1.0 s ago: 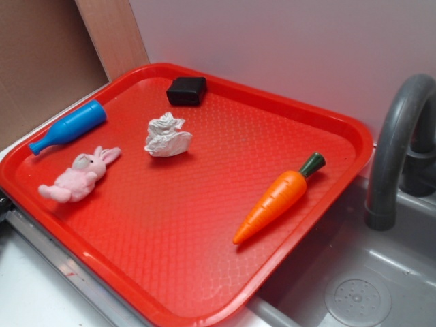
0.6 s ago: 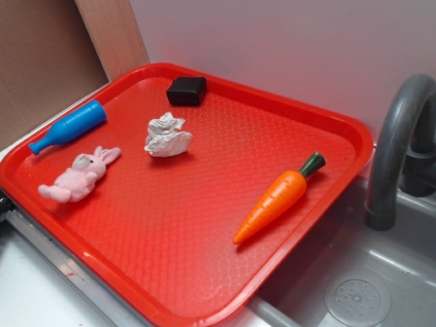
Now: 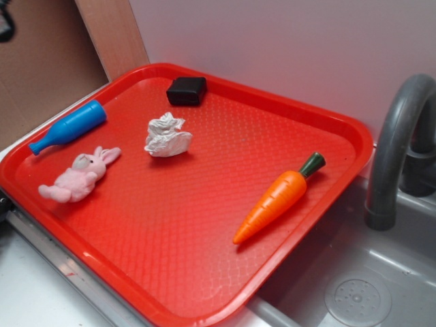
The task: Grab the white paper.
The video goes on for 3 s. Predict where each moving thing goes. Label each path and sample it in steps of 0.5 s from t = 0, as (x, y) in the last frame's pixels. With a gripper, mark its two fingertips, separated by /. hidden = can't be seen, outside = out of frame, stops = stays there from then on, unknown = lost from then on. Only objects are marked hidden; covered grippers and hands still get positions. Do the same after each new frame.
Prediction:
crumpled white paper: (168, 136) (168, 136) (168, 136) (168, 136) (165, 139) (157, 136) (144, 119)
robot's right gripper: outside (65, 38)/(75, 63) (119, 67)/(133, 90) (142, 96)/(156, 120) (143, 108)/(158, 134) (145, 114)/(156, 130) (119, 58)/(127, 67)

